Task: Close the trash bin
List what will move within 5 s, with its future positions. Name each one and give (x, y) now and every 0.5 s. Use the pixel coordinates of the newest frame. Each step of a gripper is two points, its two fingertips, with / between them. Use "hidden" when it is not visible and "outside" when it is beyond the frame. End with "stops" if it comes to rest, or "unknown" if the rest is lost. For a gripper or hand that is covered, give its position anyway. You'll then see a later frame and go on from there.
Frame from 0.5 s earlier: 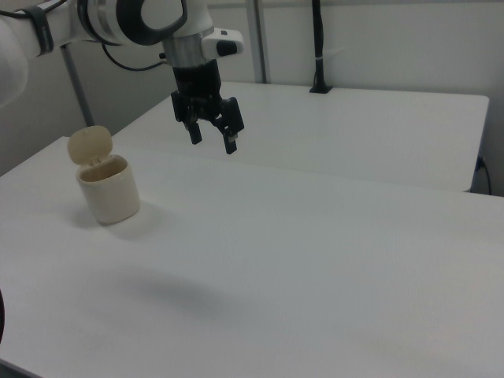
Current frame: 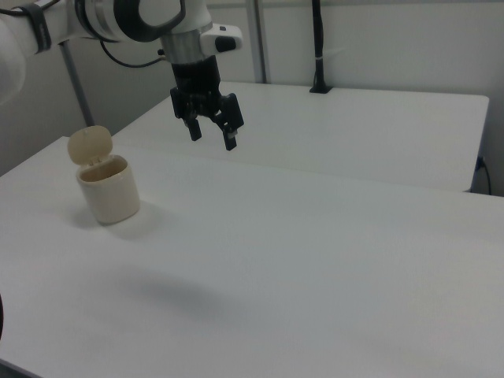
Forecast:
gripper: (232, 148)/(200, 140) (225, 152)/(191, 144) (207, 157)/(184, 153) (167, 159)/(160, 158) (135, 143)/(134, 143) (105, 110)/(105, 111) (95, 112)/(95, 112) (88, 114)/(88, 114) (77, 121)/(77, 121) (71, 127)/(71, 127) (85, 127)/(85, 127)

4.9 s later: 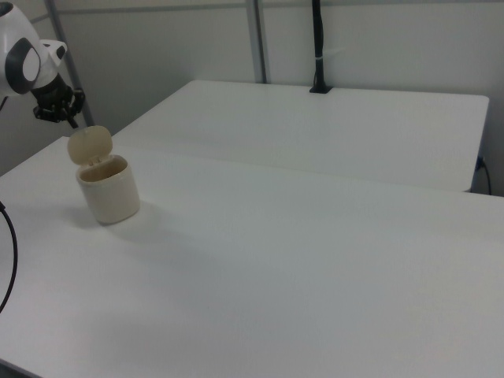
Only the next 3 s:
cream trash bin lid: (90, 146) (95, 154) (99, 163) (102, 169) stops
gripper: (78, 126)/(77, 126) (105, 143)/(105, 143) (111, 173)/(111, 173) (111, 173)/(111, 173) (107, 154)/(106, 154) (148, 163)/(131, 163) (182, 156)/(149, 152)

